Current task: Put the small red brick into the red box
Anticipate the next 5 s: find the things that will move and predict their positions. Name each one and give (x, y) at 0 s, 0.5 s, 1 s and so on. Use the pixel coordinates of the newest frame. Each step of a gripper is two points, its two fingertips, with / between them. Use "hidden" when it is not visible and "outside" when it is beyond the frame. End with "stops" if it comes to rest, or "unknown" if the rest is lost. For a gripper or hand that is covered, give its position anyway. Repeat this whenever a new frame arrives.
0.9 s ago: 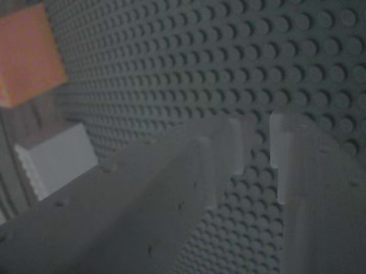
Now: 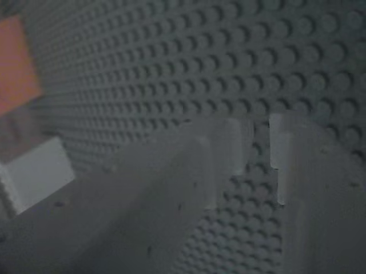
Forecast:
small red brick: hidden hidden hidden (247, 77) (241, 110) (234, 143) (243, 141) (257, 132) (275, 119) (289, 108) hidden
robot gripper: (252, 129)/(272, 127) (225, 127)/(272, 127) (198, 126)/(272, 127) (172, 124)/(272, 127) (183, 124)/(272, 126) (194, 124)/(272, 126) (209, 125)/(272, 126) (210, 126)/(272, 126) (202, 126)/(272, 126) (204, 126)/(272, 126) (244, 129)/(272, 127)

